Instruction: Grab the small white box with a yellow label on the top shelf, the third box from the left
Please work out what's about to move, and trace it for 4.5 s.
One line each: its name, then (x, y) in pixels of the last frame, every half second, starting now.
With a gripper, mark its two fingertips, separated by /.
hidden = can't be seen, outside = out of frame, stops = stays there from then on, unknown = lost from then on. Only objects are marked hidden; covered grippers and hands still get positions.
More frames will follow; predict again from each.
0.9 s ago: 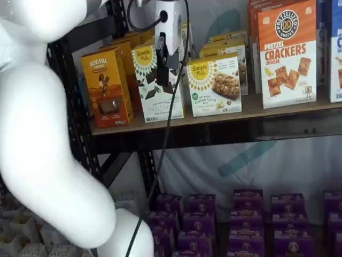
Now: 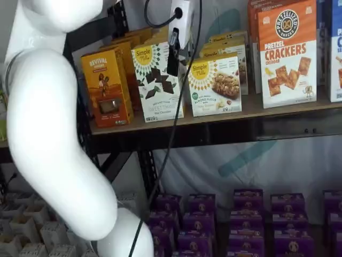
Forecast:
white and yellow almond flour bar box: (214, 85) (214, 85) (214, 85) (214, 85) (214, 85) (214, 85) (214, 85) (212, 85) (208, 86) (200, 91)
gripper: (172, 74)/(181, 57) (185, 68)/(193, 51) (196, 77)/(202, 62) (198, 85)/(203, 71) (201, 83)/(205, 71) (202, 79)/(206, 70) (201, 75)/(204, 69) (199, 75)/(201, 70) (196, 74)/(198, 69) (186, 78)/(189, 73)

